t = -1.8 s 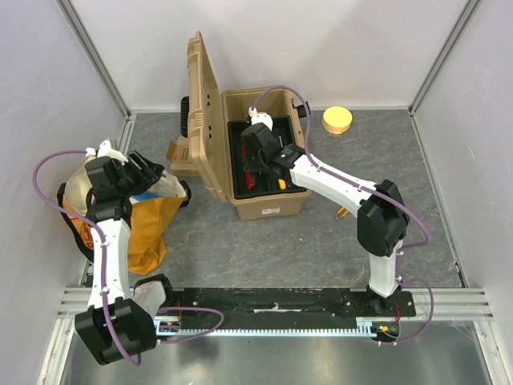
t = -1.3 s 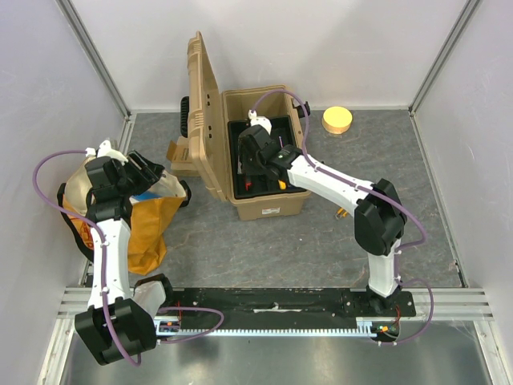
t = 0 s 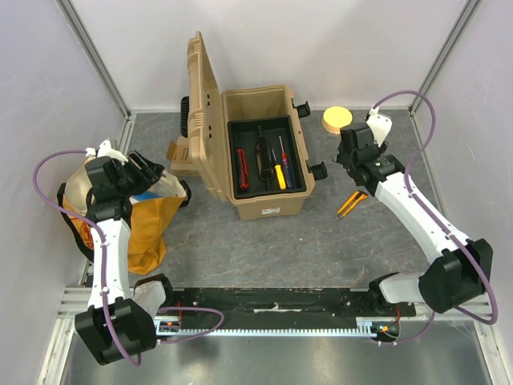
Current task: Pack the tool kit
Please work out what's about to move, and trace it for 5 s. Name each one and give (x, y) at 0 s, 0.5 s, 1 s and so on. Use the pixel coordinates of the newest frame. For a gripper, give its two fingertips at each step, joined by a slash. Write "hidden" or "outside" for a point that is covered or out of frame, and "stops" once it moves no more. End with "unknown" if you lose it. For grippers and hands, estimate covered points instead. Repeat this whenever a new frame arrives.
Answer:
orange utility knife: (351, 204) (351, 204) (352, 204) (342, 192) (312, 155) (287, 158) (263, 166) (252, 170) stops
robot's left gripper: (149, 175)/(161, 166) (149, 175)/(161, 166) (149, 175)/(161, 166) (149, 175)/(161, 166) (149, 175)/(161, 166) (149, 175)/(161, 166) (149, 175)/(161, 166) (149, 175)/(161, 166) (152, 173)/(163, 165) (164, 161)/(175, 159) (171, 146)/(179, 145)
robot's right gripper: (344, 153)/(364, 162) (351, 195)/(366, 203) (350, 199)/(359, 205) (353, 195)/(357, 198) (319, 147)/(325, 148) (251, 158)/(257, 156) (248, 159)/(254, 157) (247, 160)/(257, 158) (253, 144)/(269, 142) (331, 148)/(342, 150) (322, 166)/(331, 167)

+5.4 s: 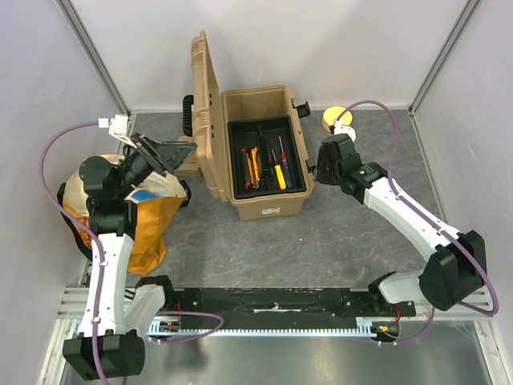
tan plastic toolbox: (253, 144) (260, 144) (264, 142) (265, 150) (265, 150) (263, 153) (258, 160) stops
robot's left gripper: (189, 142)/(196, 144) (219, 141)/(224, 143) (241, 146)/(246, 147) (239, 152)/(250, 153) (221, 162)/(239, 161) (221, 165)/(238, 164) (212, 174)/(230, 174) (223, 128)/(243, 131) (290, 136)/(305, 145) (292, 144)/(301, 146) (294, 148)/(300, 148)
robot's right gripper: (315, 173)/(323, 174) (315, 175)/(323, 176) (332, 165)/(342, 167) (339, 169)/(354, 175) (306, 157)/(325, 162) (287, 169)/(301, 172) (286, 179)/(301, 182) (326, 134)/(338, 147) (324, 140)/(325, 153) (314, 129)/(314, 137) (302, 131)/(302, 139)

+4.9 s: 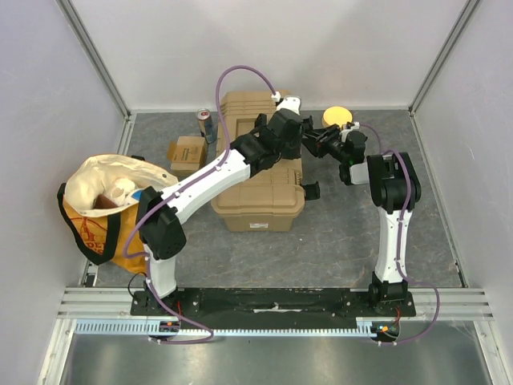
robot's left gripper: (293, 146)/(299, 147) (300, 154)/(304, 154) (298, 153)/(300, 153) (297, 153)/(299, 153) (297, 153)/(298, 153) (297, 153)/(298, 153) (295, 151)/(295, 151) (294, 151)/(294, 151) (294, 151)/(294, 151) (287, 148)/(288, 148) (250, 134)/(259, 133)
robot's right gripper: (302, 132)/(302, 140) (302, 127)/(299, 137) (302, 127)/(299, 135) (303, 122)/(301, 130) (304, 121)/(304, 127) (304, 120)/(306, 125) (294, 120)/(299, 126) (289, 121)/(293, 126) (289, 121)/(294, 125) stops

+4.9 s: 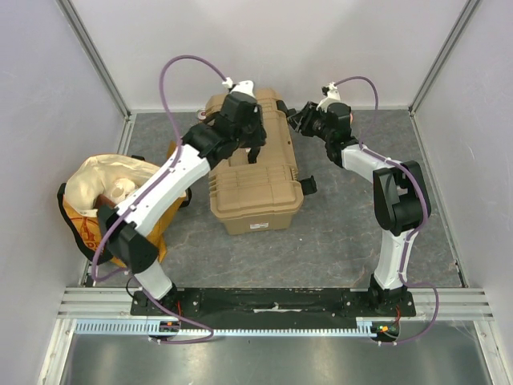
tan plastic toolbox: (252, 163) (252, 163) (252, 163) (252, 163) (248, 165) (242, 168) stops
robot's left gripper: (257, 135)/(265, 134) (225, 141)/(235, 139) (207, 141)/(222, 136) (215, 149)/(229, 145) (217, 148)/(230, 145) (213, 145)/(225, 144) (222, 121)/(237, 119) (270, 118)/(284, 122) (268, 137)/(282, 140) (276, 143)/(281, 144) (290, 156)/(293, 157)
robot's right gripper: (287, 120)/(294, 122) (287, 121)/(297, 121) (289, 121)/(305, 121) (284, 140)/(297, 140) (283, 153)/(292, 154) (275, 179)/(283, 179) (311, 149)/(320, 157) (306, 159)/(308, 165) (302, 146)/(301, 154) (296, 138)/(293, 148) (295, 134)/(291, 144)

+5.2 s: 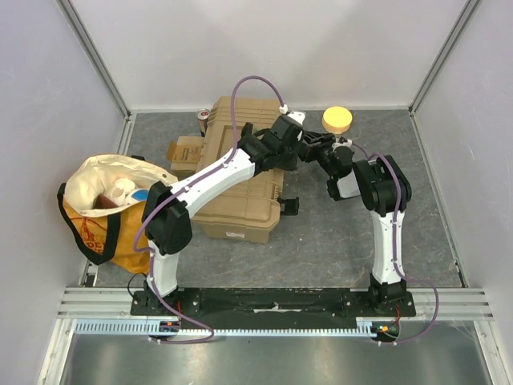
tan plastic toolbox: (240, 170) (238, 170) (238, 170) (238, 170) (238, 170) (238, 170) (238, 170) (238, 170) (238, 170) (231, 169) (227, 170)
robot's left gripper: (291, 162)/(293, 163) (288, 160)/(292, 161) (260, 138)/(274, 140) (259, 146)/(272, 149) (260, 146)/(272, 149) (260, 146)/(272, 149) (261, 146)/(272, 149) (266, 146)/(275, 148) (271, 145)/(278, 146) (291, 174)/(294, 175) (285, 177)/(289, 178)
robot's right gripper: (296, 130)/(292, 140) (297, 127)/(293, 136) (297, 124)/(295, 131) (295, 125)/(295, 132) (291, 131)/(294, 137) (290, 132)/(295, 138) (290, 134)/(297, 140) (301, 135)/(308, 138) (304, 138)/(304, 139) (292, 146)/(292, 146) (299, 147)/(299, 147)

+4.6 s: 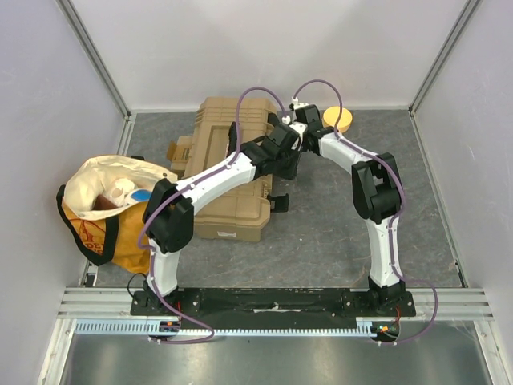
tan plastic toolbox: (230, 169) (226, 170) (224, 170) (224, 170) (224, 170) (222, 170) (217, 169) stops
robot's left gripper: (290, 174)/(294, 175) (285, 177)/(289, 178) (265, 141)/(279, 146) (241, 148)/(257, 153) (250, 153)/(257, 155) (254, 156)/(258, 157) (277, 181)/(279, 182) (269, 186)/(276, 189) (240, 132)/(260, 137) (209, 150)/(229, 154) (215, 154)/(220, 155)
robot's right gripper: (290, 148)/(290, 148) (304, 143)/(304, 143) (310, 128)/(315, 129) (301, 136)/(305, 136) (292, 141)/(295, 141) (287, 144)/(287, 144) (281, 145)/(281, 145) (289, 148)/(289, 148) (299, 140)/(300, 140) (297, 142)/(299, 142) (295, 143)/(298, 144)

